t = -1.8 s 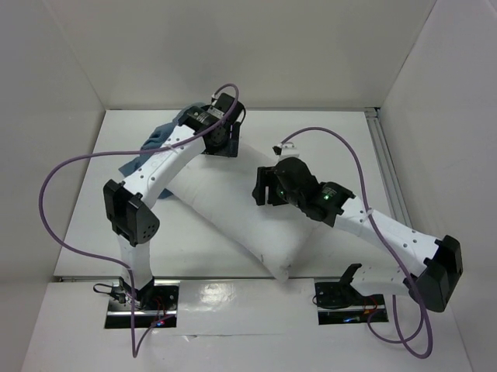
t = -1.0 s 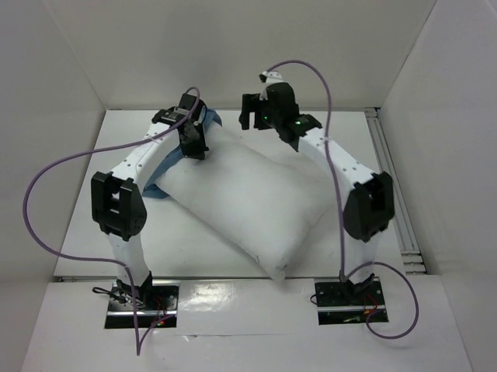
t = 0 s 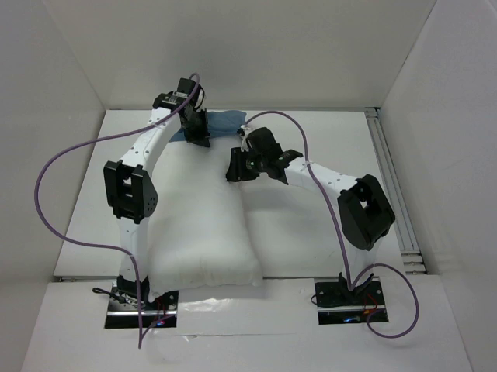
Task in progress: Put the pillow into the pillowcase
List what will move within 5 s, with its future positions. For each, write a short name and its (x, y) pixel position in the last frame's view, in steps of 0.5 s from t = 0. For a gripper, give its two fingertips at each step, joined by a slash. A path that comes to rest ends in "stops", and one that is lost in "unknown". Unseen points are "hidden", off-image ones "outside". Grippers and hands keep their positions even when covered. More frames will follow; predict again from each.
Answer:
white pillow: (200, 215) (201, 214) (201, 214) (202, 213) (203, 213) (203, 213) (208, 209) (208, 209) (208, 209) (208, 209) (201, 210)
blue pillowcase: (211, 126) (210, 127) (205, 127) (207, 129) (209, 130) (218, 131) (208, 128) (205, 128) (204, 128) (207, 129) (220, 133)
robot's left gripper: (208, 146)/(208, 146) (201, 141)/(210, 140) (208, 152)/(228, 152) (213, 159)/(213, 159) (208, 160)/(208, 160) (209, 160)/(209, 160) (208, 153)/(208, 153) stops
robot's right gripper: (227, 178)/(234, 177) (242, 141)/(250, 141) (240, 142)/(252, 143) (238, 134)/(238, 134) (248, 146)/(248, 146) (256, 156)/(258, 155) (251, 172)/(260, 171) (232, 148)/(244, 147) (234, 138)/(242, 137) (247, 151)/(247, 151) (244, 172)/(244, 172)

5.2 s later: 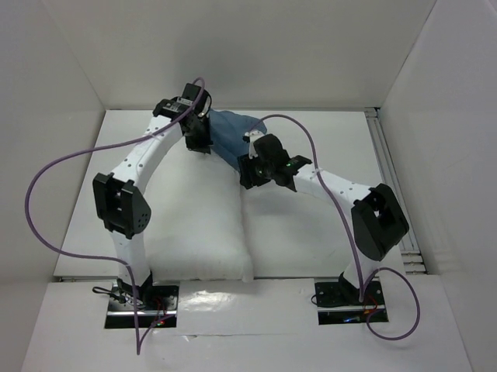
white pillow: (197, 211) (190, 209) (194, 209) (198, 206) (255, 169) (258, 166) (269, 163) (284, 159) (290, 157) stops
blue pillowcase: (227, 135) (222, 132) (225, 134) (223, 128) (217, 105) (210, 109) (211, 114) (218, 119) (218, 122) (214, 124) (214, 124)
robot's left gripper: (208, 152)/(208, 152) (196, 145)/(197, 145) (191, 149)/(207, 148) (178, 139)/(194, 137) (173, 145)/(189, 141) (158, 161)/(169, 156) (160, 168)/(176, 161) (184, 166)/(200, 164) (190, 172)/(207, 172) (189, 165)/(203, 164) (194, 163)/(208, 163)
robot's right gripper: (241, 182)/(254, 177) (236, 183)/(258, 175) (237, 185)/(259, 178) (225, 220)/(225, 219) (274, 145)/(300, 143) (221, 169)/(247, 156) (264, 167)/(264, 167) (268, 154)/(294, 148) (263, 151)/(290, 145) (262, 154)/(290, 147) (263, 155)/(290, 148)

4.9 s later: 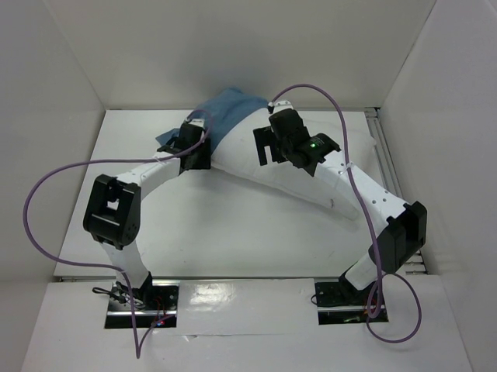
white pillow: (290, 157) (290, 157) (289, 156) (282, 146) (276, 140) (285, 143) (284, 157) (279, 162) (276, 163) stops
blue pillowcase: (214, 124) (214, 123) (213, 124) (208, 128) (200, 142) (203, 167) (203, 169) (203, 158) (201, 152) (197, 148) (196, 146)
robot's left gripper: (193, 163)/(208, 164) (200, 158)/(200, 158) (203, 158)/(203, 158) (244, 100)/(244, 100) (238, 160)/(238, 160) (267, 122)/(267, 122) (242, 182)/(244, 182) (226, 171)/(234, 172) (223, 167)/(223, 167) (189, 183)/(212, 181) (187, 190)/(207, 189)
robot's right gripper: (263, 155)/(290, 148) (263, 158)/(290, 150) (264, 175)/(280, 167) (284, 119)/(284, 119) (263, 156)/(263, 156) (284, 117)/(284, 117) (272, 176)/(272, 176) (266, 174)/(266, 174) (263, 172)/(263, 172) (261, 171)/(261, 171) (259, 170)/(259, 170)

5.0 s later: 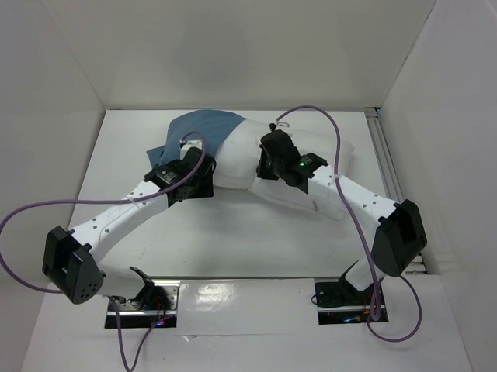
white pillow: (273, 163) (273, 163) (271, 158) (273, 159) (275, 167) (266, 169) (265, 169) (259, 168) (272, 149) (260, 173) (255, 161)
blue pillowcase: (196, 146) (196, 145) (193, 150) (187, 165) (182, 180) (182, 191) (182, 191) (183, 184) (208, 187) (188, 146) (181, 147)
robot's left gripper: (187, 190)/(207, 189) (183, 188)/(199, 186) (204, 180)/(204, 180) (255, 121)/(255, 121) (234, 203)/(245, 203) (234, 160)/(237, 161) (199, 162)/(219, 163) (224, 160)/(224, 160) (276, 143)/(276, 143) (274, 144)/(274, 144) (234, 142)/(254, 145)
robot's right gripper: (259, 170)/(259, 170) (259, 169)/(259, 169) (258, 166)/(258, 166) (270, 121)/(270, 121) (262, 180)/(262, 180) (258, 152)/(285, 154) (323, 141)/(348, 152) (308, 165)/(308, 165) (294, 128)/(294, 128) (297, 182)/(297, 182) (301, 172)/(301, 172)

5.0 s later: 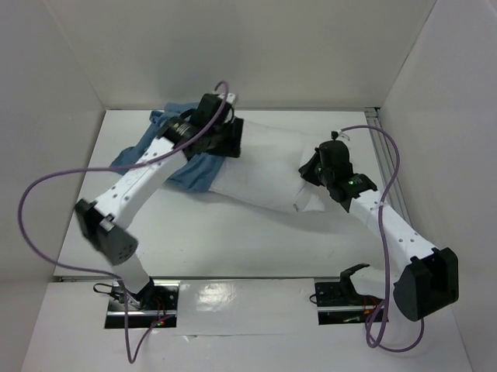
white pillow: (255, 160) (255, 160) (255, 160) (257, 159) (270, 152) (270, 160) (270, 190) (265, 164) (258, 143) (264, 142) (259, 153)
blue pillowcase: (181, 147) (181, 145) (181, 145) (182, 145) (189, 147) (193, 169) (172, 197) (165, 176) (175, 161) (179, 155) (175, 158)
robot's left gripper: (221, 148)/(240, 151) (185, 195)/(208, 193) (191, 192)/(205, 189) (203, 187)/(203, 187) (259, 154)/(259, 154) (257, 157)/(257, 157) (243, 159)/(243, 159) (233, 125)/(253, 124) (201, 116)/(222, 116) (198, 137)/(218, 137) (184, 147)/(203, 148)
robot's right gripper: (302, 170)/(302, 170) (300, 168)/(300, 168) (300, 166)/(300, 166) (300, 166)/(300, 166) (300, 156)/(300, 156) (308, 143)/(308, 143) (322, 166)/(322, 166) (319, 121)/(340, 135) (328, 123)/(349, 135) (312, 143)/(315, 145) (309, 168)/(309, 168)

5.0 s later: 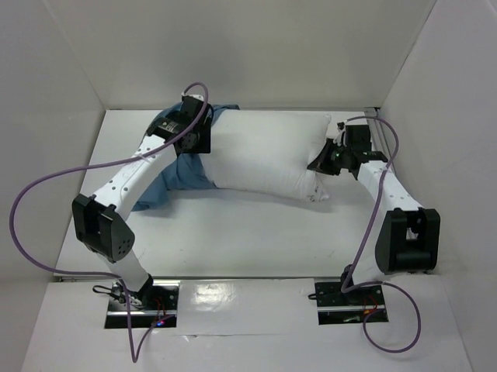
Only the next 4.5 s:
white pillow: (259, 153) (259, 154) (259, 154) (256, 158) (254, 161) (250, 165) stops
robot's left gripper: (184, 147)/(203, 148) (193, 149)/(200, 149) (189, 145)/(193, 145) (252, 147)/(252, 147) (264, 160)/(264, 160) (230, 142)/(239, 143) (194, 209)/(217, 209) (204, 204)/(224, 203) (207, 198)/(210, 197) (198, 197)/(212, 195)
robot's right gripper: (309, 168)/(309, 168) (309, 170)/(309, 170) (309, 170)/(309, 170) (297, 167)/(297, 167) (287, 176)/(287, 176) (276, 168)/(298, 176) (286, 176)/(309, 182) (287, 178)/(311, 184) (286, 191)/(310, 196) (287, 195)/(311, 200)

